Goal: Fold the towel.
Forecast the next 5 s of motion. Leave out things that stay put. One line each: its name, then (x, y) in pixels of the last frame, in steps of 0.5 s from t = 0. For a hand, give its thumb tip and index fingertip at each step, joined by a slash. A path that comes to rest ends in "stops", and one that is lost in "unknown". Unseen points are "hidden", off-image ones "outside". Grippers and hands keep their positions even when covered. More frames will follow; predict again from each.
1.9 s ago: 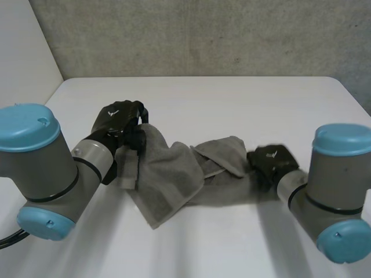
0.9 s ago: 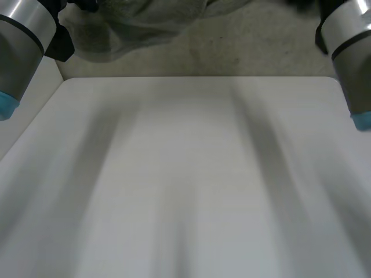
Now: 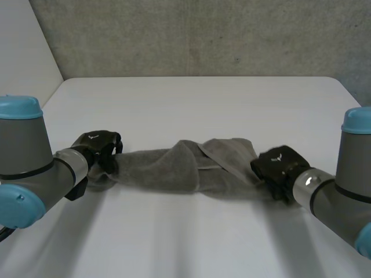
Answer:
gray towel: (187, 170) (203, 185) (203, 185) (186, 169) (169, 153) (161, 144) (164, 146) (159, 149) (156, 153) stops
left robot hand: (112, 171)/(119, 153) (111, 170)/(118, 152) (109, 169)/(117, 151) (106, 163)/(114, 146) (103, 156)/(111, 140) (96, 156)/(106, 141) (88, 118)/(93, 104) (87, 127)/(92, 112) (109, 146)/(116, 113) (129, 158)/(139, 133) (130, 151)/(136, 128)
right robot hand: (277, 197)/(258, 176) (271, 166)/(252, 122) (213, 177)/(202, 155) (232, 158)/(221, 139) (250, 139)/(239, 123) (279, 123)/(268, 108) (296, 109)/(285, 92) (273, 127)/(264, 112) (268, 131)/(258, 116) (266, 136)/(257, 122) (270, 134)/(260, 120)

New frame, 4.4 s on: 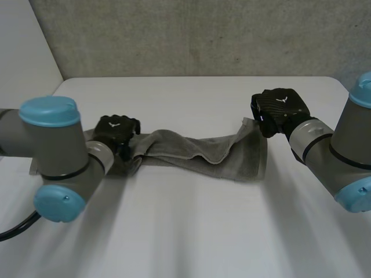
gray towel: (154, 154) (154, 155) (163, 139) (169, 125) (165, 107) (171, 112) (182, 151) (182, 151) (182, 151) (181, 150) (179, 146)
left robot hand: (127, 159)/(138, 133) (135, 158)/(142, 134) (107, 123)/(114, 104) (86, 89)/(92, 74) (94, 71)/(102, 56) (104, 109)/(116, 91) (109, 168)/(122, 152) (113, 173)/(127, 152) (118, 179)/(133, 152) (124, 181)/(137, 152) (130, 178)/(139, 153)
right robot hand: (267, 135)/(257, 120) (265, 140)/(256, 127) (287, 111)/(276, 95) (293, 82)/(281, 64) (261, 64)/(248, 42) (277, 90)/(265, 68) (299, 147)/(289, 132) (284, 169)/(273, 152) (270, 191)/(257, 172) (265, 197)/(252, 178) (275, 180)/(265, 161)

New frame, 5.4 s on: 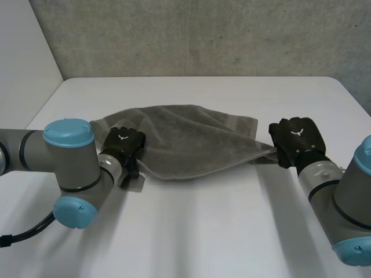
gray towel: (177, 144) (196, 138) (206, 138) (206, 142) (223, 110) (203, 159) (192, 46) (188, 126) (203, 146) (212, 162) (213, 156)
left robot hand: (134, 175)/(141, 154) (133, 173)/(138, 153) (112, 153)/(114, 136) (120, 164)/(126, 149) (77, 82)/(83, 64) (78, 109)/(88, 101) outside (82, 121)/(91, 107) (67, 136)/(79, 119) (80, 149)/(90, 134) (95, 146)/(105, 125)
right robot hand: (283, 166)/(276, 148) (314, 140)/(309, 121) (330, 128)/(326, 110) (324, 136)/(319, 118) (354, 55)/(344, 36) (292, 120)/(278, 111) outside (291, 136)/(278, 123) (325, 139)/(310, 121) (326, 145)/(310, 128) (315, 135)/(303, 116)

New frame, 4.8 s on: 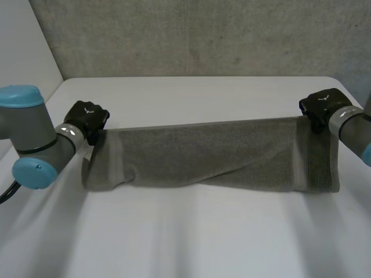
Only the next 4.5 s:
gray towel: (213, 155) (212, 158) (210, 162) (215, 161) (220, 161) (222, 162) (212, 168) (206, 169) (206, 169) (197, 171)
left robot hand: (93, 143)/(101, 129) (98, 150)/(110, 118) (104, 158)/(119, 108) (106, 171)/(119, 122) (107, 184)/(119, 136) (102, 155)/(114, 100) (117, 155)/(131, 98) (137, 167)/(155, 111) (142, 170)/(160, 114) (136, 147)/(147, 86)
right robot hand: (316, 130)/(305, 116) (312, 143)/(299, 116) (309, 155)/(293, 115) (328, 166)/(314, 137) (348, 177)/(335, 158) (270, 130)/(253, 108) (164, 189)/(148, 171) (254, 198)/(235, 162) (269, 195)/(254, 168) (216, 164)/(200, 139)

